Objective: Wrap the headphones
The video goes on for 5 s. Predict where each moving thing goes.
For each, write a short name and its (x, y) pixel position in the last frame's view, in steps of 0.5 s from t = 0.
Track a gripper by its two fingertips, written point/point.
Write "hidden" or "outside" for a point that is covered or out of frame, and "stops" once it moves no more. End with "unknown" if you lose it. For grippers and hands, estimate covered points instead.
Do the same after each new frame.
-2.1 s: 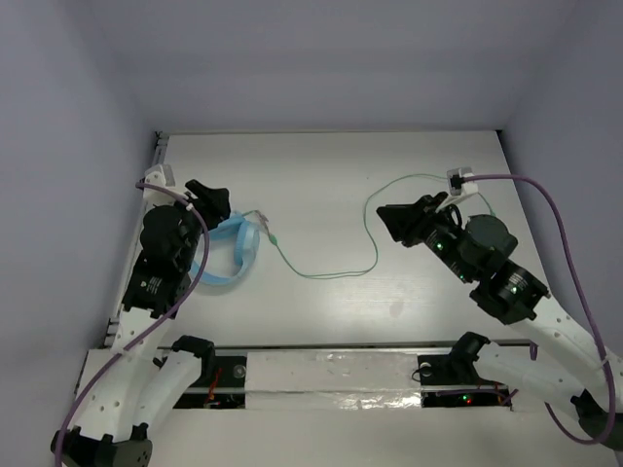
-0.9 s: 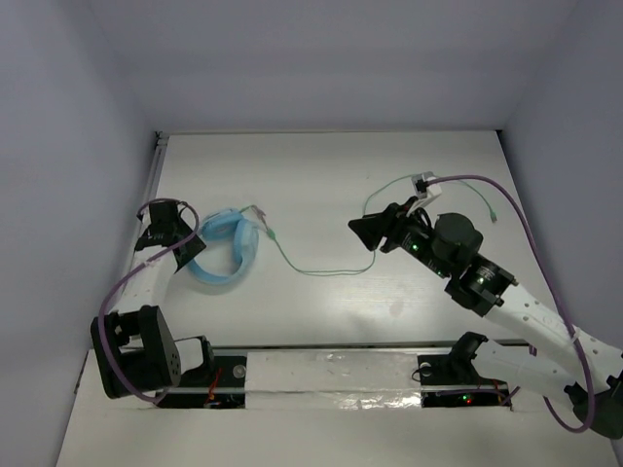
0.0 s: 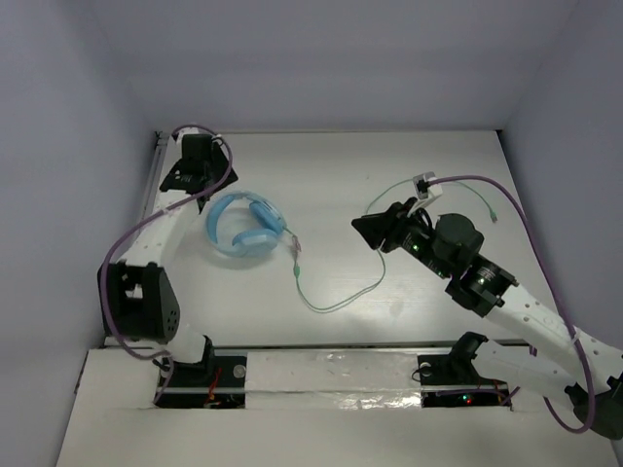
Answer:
light blue headphones: (244, 224) (243, 225) (244, 224) (250, 215) (264, 193) (278, 163) (280, 120) (272, 111) (263, 100) (248, 90) (229, 109)
green headphone cable: (376, 244) (376, 244) (375, 244) (376, 241) (377, 234) (373, 221) (376, 198) (375, 194) (373, 192) (360, 196) (330, 223)
robot's left gripper: (211, 185)/(229, 176) (197, 228)/(218, 220) (202, 234)/(224, 227) (217, 230)/(220, 229) (222, 182)/(226, 180) (239, 167)/(242, 166) (243, 116)/(246, 116) (238, 105)/(240, 105) (236, 99)/(238, 98) (224, 82)/(226, 81) (191, 139)/(193, 136)
robot's right gripper: (353, 219)/(360, 217) (347, 223)/(363, 217) (343, 222)/(359, 216) (350, 215)/(358, 212) (328, 233)/(345, 223) (319, 236)/(340, 223) (323, 238)/(341, 228) (331, 217)/(344, 211) (317, 219)/(335, 210) (323, 214)/(323, 214) (304, 270)/(304, 270)

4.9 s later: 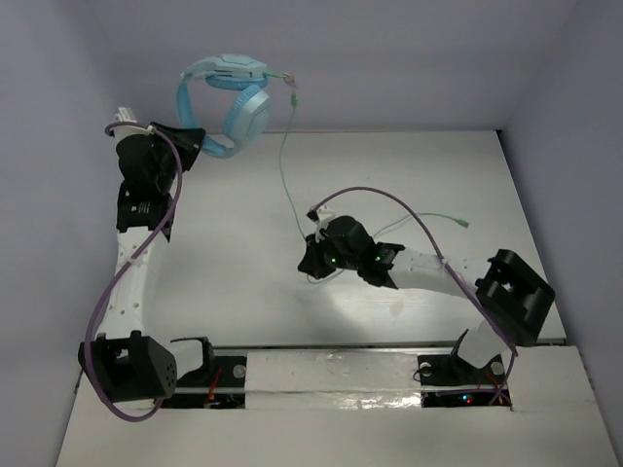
light blue headphones: (225, 103) (254, 149) (307, 190) (312, 200) (318, 204) (325, 215) (321, 213) (311, 193) (310, 185) (301, 176) (287, 162)
green headphone cable: (331, 220) (327, 243) (336, 231) (345, 222) (354, 217) (353, 220) (358, 228) (350, 214) (336, 207) (321, 194) (309, 186)
robot's left gripper: (199, 132)/(201, 129) (217, 171)/(220, 168) (268, 192)/(271, 191) (276, 196)/(279, 195) (280, 196)/(283, 196) (292, 201)/(295, 202) (290, 200)/(293, 201) (284, 184)/(286, 184) (287, 171)/(289, 171) (292, 170)/(293, 169) (285, 154)/(285, 154)
robot's right gripper: (300, 265)/(300, 265) (286, 266)/(286, 266) (301, 213)/(301, 213) (342, 178)/(342, 178) (372, 164)/(372, 164) (365, 160)/(365, 160) (381, 173)/(381, 173) (357, 188)/(357, 188) (326, 199)/(331, 198) (310, 208)/(319, 205) (310, 223)/(319, 219)

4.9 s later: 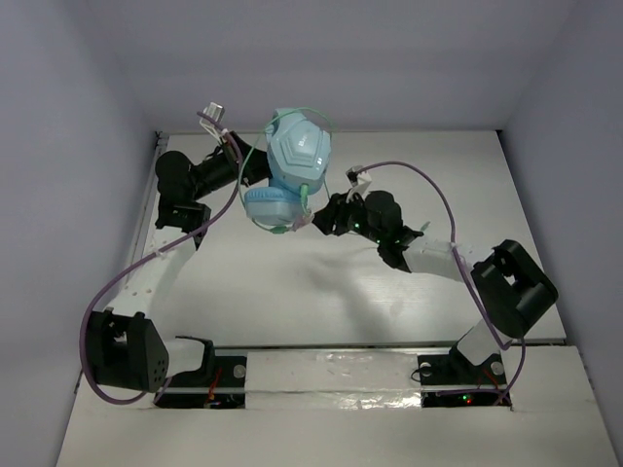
light blue headphones: (289, 167) (277, 139) (254, 110) (264, 133) (274, 155) (303, 162) (312, 198) (316, 214) (320, 230) (327, 231) (329, 228)
green headphone cable: (310, 188) (305, 176) (296, 173) (299, 185) (303, 197) (310, 198) (323, 223) (328, 231) (334, 238) stops
robot's left gripper: (289, 159)/(289, 159) (271, 137)/(271, 136) (238, 123)/(239, 121) (223, 146)/(226, 143) (232, 172)/(235, 170) (257, 174)/(260, 173) (266, 202)/(270, 201) (271, 212)/(275, 212) (279, 216)/(282, 216) (291, 213)/(294, 214) (293, 206)/(296, 207)
robot's right gripper: (308, 217)/(317, 214) (317, 237)/(325, 234) (314, 261)/(314, 261) (301, 268)/(301, 268) (307, 244)/(307, 244) (297, 245)/(297, 245) (319, 208)/(319, 208) (340, 180)/(340, 180) (351, 171)/(351, 171) (366, 171)/(366, 171) (371, 174)/(375, 173)

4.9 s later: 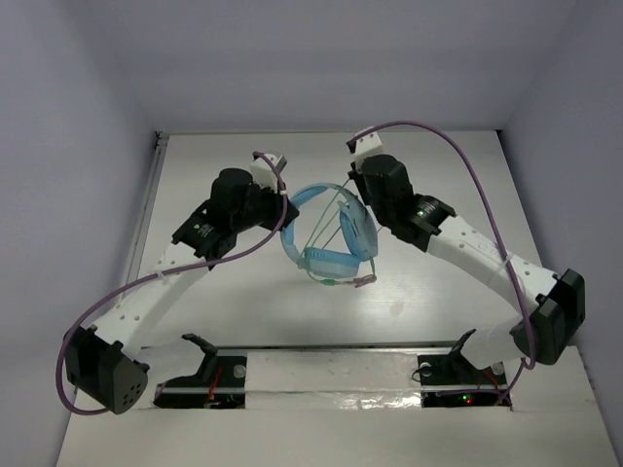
light blue headphones: (329, 231) (327, 219) (327, 198) (325, 177) (320, 169) (321, 177) (328, 184) (318, 174) (297, 173) (298, 189) (303, 200)
green headphone cable: (338, 239) (335, 226) (330, 207) (323, 189) (317, 180) (319, 188) (324, 196) (318, 189) (311, 190) (311, 202) (313, 205)
robot's left gripper: (294, 210)/(297, 211) (293, 201)/(296, 202) (295, 188)/(298, 189) (288, 163)/(291, 163) (284, 166)/(287, 166) (282, 174)/(285, 174) (289, 176)/(292, 176) (274, 169)/(277, 168) (255, 180)/(258, 179) (259, 197)/(262, 195) (263, 204)/(266, 202)
robot's right gripper: (369, 175)/(372, 173) (364, 176)/(369, 175) (355, 187)/(361, 185) (345, 205)/(345, 205) (334, 208)/(343, 205) (317, 189)/(327, 183) (313, 183)/(321, 179) (315, 202)/(315, 202) (317, 221)/(317, 221) (315, 235)/(315, 235) (312, 241)/(312, 241)

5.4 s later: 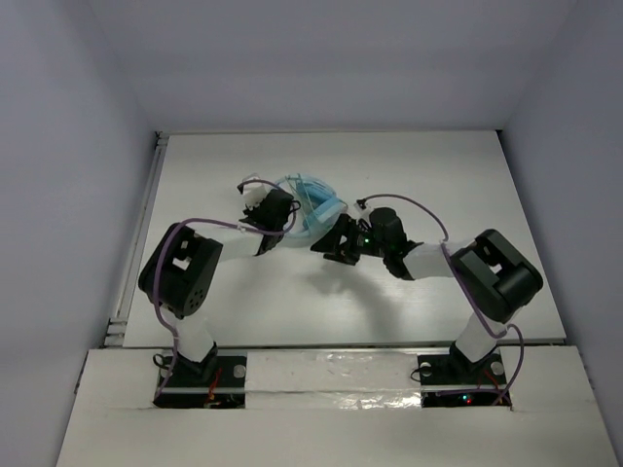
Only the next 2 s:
light blue headphones: (308, 208) (310, 196) stops
robot's left gripper: (267, 217)/(270, 215) (270, 206)/(285, 199) (255, 191)/(286, 175) (211, 193)/(245, 181) (201, 208)/(237, 199)
robot's right gripper: (311, 249)/(322, 256) (335, 244)/(356, 248) (390, 213)/(390, 213) (453, 201)/(477, 204) (462, 204)/(488, 212)

